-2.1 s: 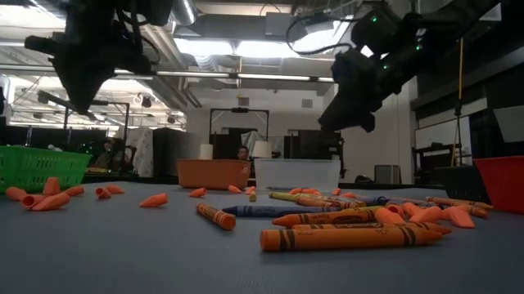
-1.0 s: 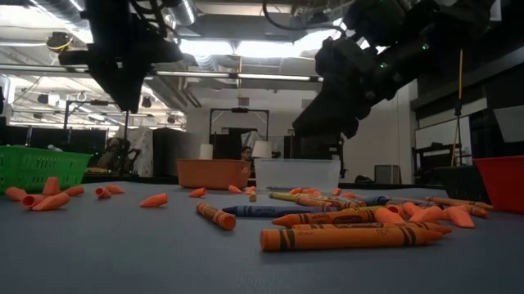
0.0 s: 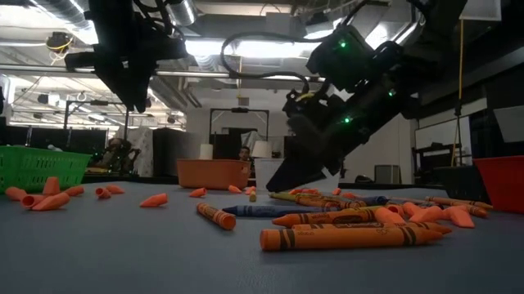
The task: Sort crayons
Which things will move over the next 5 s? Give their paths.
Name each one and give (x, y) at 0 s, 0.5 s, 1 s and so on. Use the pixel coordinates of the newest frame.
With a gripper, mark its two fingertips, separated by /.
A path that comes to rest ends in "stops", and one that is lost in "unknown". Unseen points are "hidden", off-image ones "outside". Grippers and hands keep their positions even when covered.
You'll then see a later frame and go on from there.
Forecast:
yellow-green crayon: (293, 198) (293, 198) (291, 197) (285, 195) (285, 195) (285, 195) (284, 195) (280, 192) (264, 168) (255, 126) (276, 97)
robot's left gripper: (135, 113)/(142, 112) (139, 112)/(146, 112) (144, 111)/(151, 110) (150, 108)/(157, 107) (150, 105)/(157, 105) (150, 103)/(157, 102) (160, 101)/(166, 99) (169, 98)/(175, 96) (168, 97)/(172, 96) (143, 90)/(145, 87) (164, 51)/(168, 45)
robot's right gripper: (268, 187)/(274, 188) (276, 193)/(282, 193) (278, 194)/(281, 194) (278, 192)/(278, 192) (278, 193)/(280, 193) (278, 195)/(281, 195) (278, 194)/(280, 194) (274, 189)/(275, 189) (255, 165)/(256, 165) (228, 120)/(229, 120) (254, 87)/(254, 87)

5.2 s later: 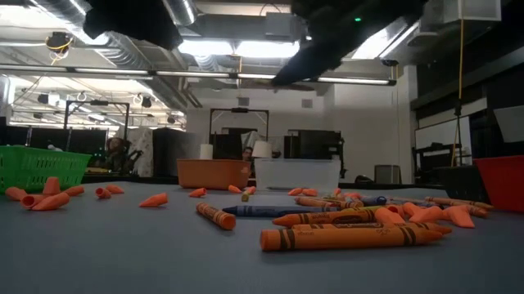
yellow-green crayon: (285, 85) (300, 67) (309, 51) (320, 56) (327, 64) (328, 65) (327, 65) (305, 60) (203, 83) (100, 105) (45, 129)
robot's left gripper: (178, 51)/(182, 46) (241, 91)/(248, 89) (287, 58)/(294, 54) (295, 61)/(302, 56) (304, 50)/(310, 44) (306, 49)/(307, 48) (305, 49)/(307, 48) (286, 44)/(287, 43) (180, 72)/(181, 72) (59, 90)/(60, 90) (36, 117)/(37, 117)
robot's right gripper: (275, 82)/(275, 83) (291, 60)/(291, 62) (298, 40)/(296, 42) (308, 42)/(306, 44) (312, 51)/(310, 53) (312, 53)/(310, 55) (310, 55)/(308, 57) (312, 68)/(303, 76) (324, 112)/(317, 115) stops

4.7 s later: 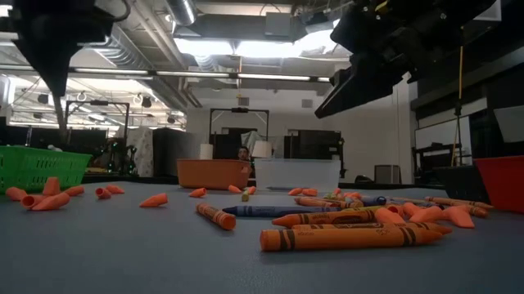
yellow-green crayon: (59, 114) (36, 139) hidden hidden hidden hidden hidden hidden hidden hidden hidden
robot's left gripper: (55, 94)/(56, 95) (32, 123)/(34, 124) (40, 127)/(49, 131) (101, 126)/(111, 125) (178, 100)/(185, 94) (242, 98)/(241, 92) (228, 160)/(223, 157) (218, 187)/(210, 188) (216, 188)/(207, 189) (216, 188)/(207, 189) (260, 158)/(258, 157)

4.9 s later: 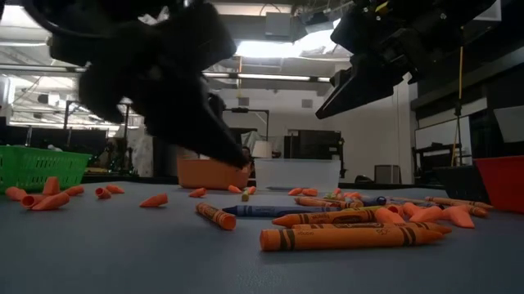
robot's left gripper: (250, 163)/(247, 162) (292, 126)/(294, 123) (318, 99)/(318, 96) (322, 140)/(319, 139) (321, 177)/(318, 179) (307, 197)/(304, 198) (304, 200)/(299, 200) (310, 193)/(304, 196) (294, 211)/(288, 212) (306, 200)/(300, 201) (325, 178)/(321, 179)
robot's right gripper: (324, 112)/(318, 115) (324, 112)/(318, 115) (326, 89)/(320, 93) (336, 49)/(329, 56) stops

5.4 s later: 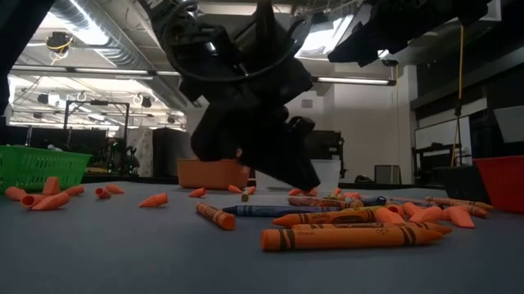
orange crayon: (316, 203) (314, 203) (312, 203) (310, 202) (305, 200) (291, 152) (264, 131) (219, 151) hidden hidden hidden
robot's left gripper: (318, 185)/(310, 188) (300, 199)/(291, 202) (281, 209)/(272, 210) (276, 211)/(272, 211) (278, 198)/(278, 198) (292, 132)/(292, 132) (237, 127)/(237, 127) (208, 143)/(208, 143) (206, 158)/(206, 157) (219, 154)/(220, 152) (240, 114)/(240, 109)
robot's right gripper: (336, 51)/(330, 58) (336, 51)/(330, 58) (336, 51)/(330, 58) (338, 54)/(331, 60) (347, 48)/(340, 55) (373, 53)/(368, 57) (382, 57)/(376, 61) (381, 59)/(375, 62) (381, 59)/(375, 62) (381, 58)/(376, 63) (381, 61)/(378, 68)

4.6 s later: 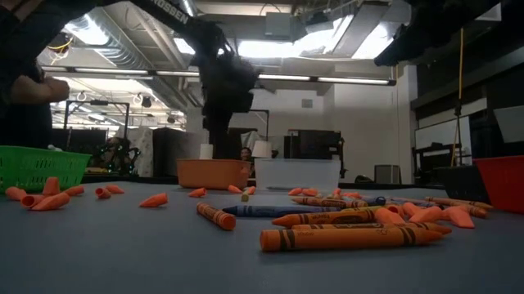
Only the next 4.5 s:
blue crayon: (409, 202) (409, 202) (409, 202) (409, 202) (409, 202) (408, 202) (404, 201) (407, 201) (414, 200) (381, 186)
orange crayon: (458, 203) (458, 203) (458, 203) (458, 203) (458, 203) (459, 204) (472, 206) (480, 207) stops
robot's left gripper: (224, 147)/(226, 144) (244, 111)/(244, 106) (268, 107)/(267, 99) (267, 109)/(266, 102) (267, 109)/(266, 102) stops
robot's right gripper: (381, 58)/(376, 64) (380, 65)/(377, 72) (364, 120)/(367, 124) (363, 177)/(369, 177) (361, 195)/(366, 195) (366, 198)/(373, 199) (375, 202)/(382, 202) (376, 202)/(381, 202) (375, 199)/(375, 199) (353, 186)/(354, 186)

